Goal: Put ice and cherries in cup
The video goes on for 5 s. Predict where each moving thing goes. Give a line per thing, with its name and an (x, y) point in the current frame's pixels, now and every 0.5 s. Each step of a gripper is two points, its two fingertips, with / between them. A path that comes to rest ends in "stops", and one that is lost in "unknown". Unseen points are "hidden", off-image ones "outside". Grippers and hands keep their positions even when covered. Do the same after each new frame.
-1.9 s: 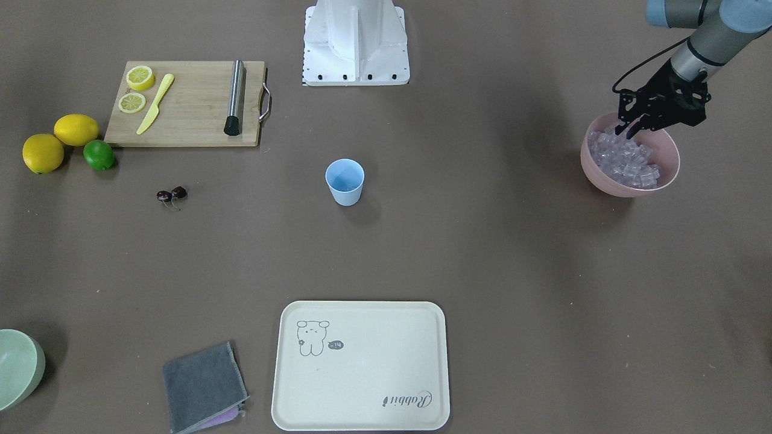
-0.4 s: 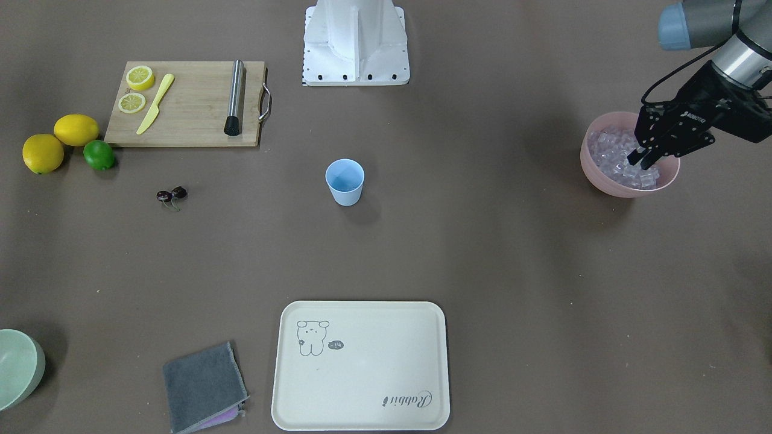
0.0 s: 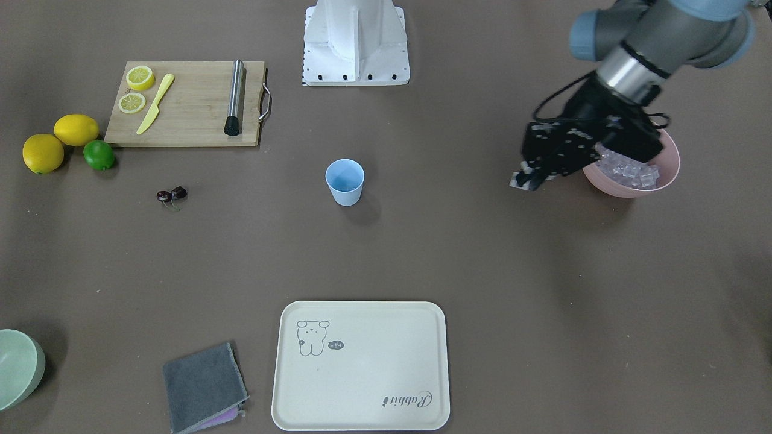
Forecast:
clear ice cube: (522, 184) (408, 175) (356, 174) (352, 180) stops
robot's left gripper: (525, 186)/(515, 183) (390, 176)/(379, 172) (353, 179)/(343, 176) (352, 178)/(341, 175) (373, 170)/(337, 161) (450, 154)/(404, 144) (595, 158)/(544, 147) (665, 151)/(610, 138) (683, 145)/(627, 131) stops
robot's right gripper: outside outside outside outside outside outside (95, 189)/(40, 210) (182, 182)/(141, 210) (193, 194)/(159, 224) (186, 180)/(155, 212) (176, 182)/(144, 213)

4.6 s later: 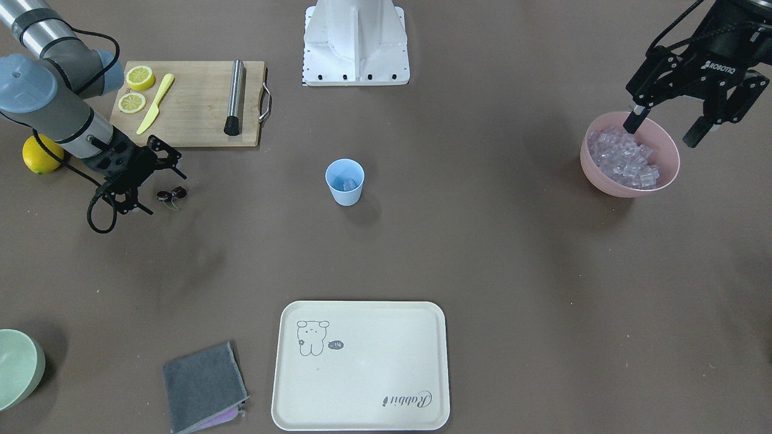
pair of dark cherries: (171, 195) (171, 195) (171, 195) (171, 195) (170, 195) (170, 195) (175, 198) (224, 180) (293, 153) (329, 140) (345, 139)
robot's right gripper: (184, 179)/(153, 211) (173, 183)/(141, 214) (172, 187)/(143, 214) (172, 191)/(149, 212) (166, 201)/(162, 204) (168, 198)/(165, 200) (168, 195)/(166, 198) (215, 183)/(213, 185) (292, 145)/(289, 148) (340, 131)/(338, 133) (345, 132)/(344, 134)

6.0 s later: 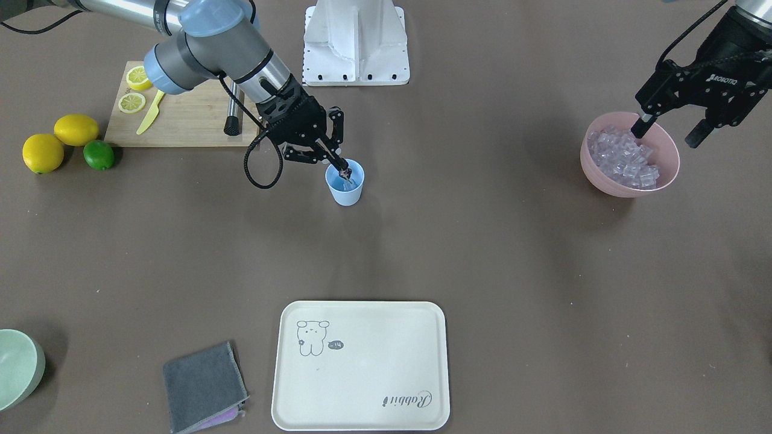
robot's left gripper: (688, 144)/(637, 135) (688, 147)/(637, 138) (688, 147)/(637, 138) (697, 151)/(645, 143) (735, 172)/(682, 173) outside/(733, 180) outside outside stops
robot's right gripper: (343, 167)/(341, 169) (343, 171)/(340, 174) (356, 155)/(328, 176) (327, 158)/(287, 184) (194, 203)/(142, 222) outside outside outside stops

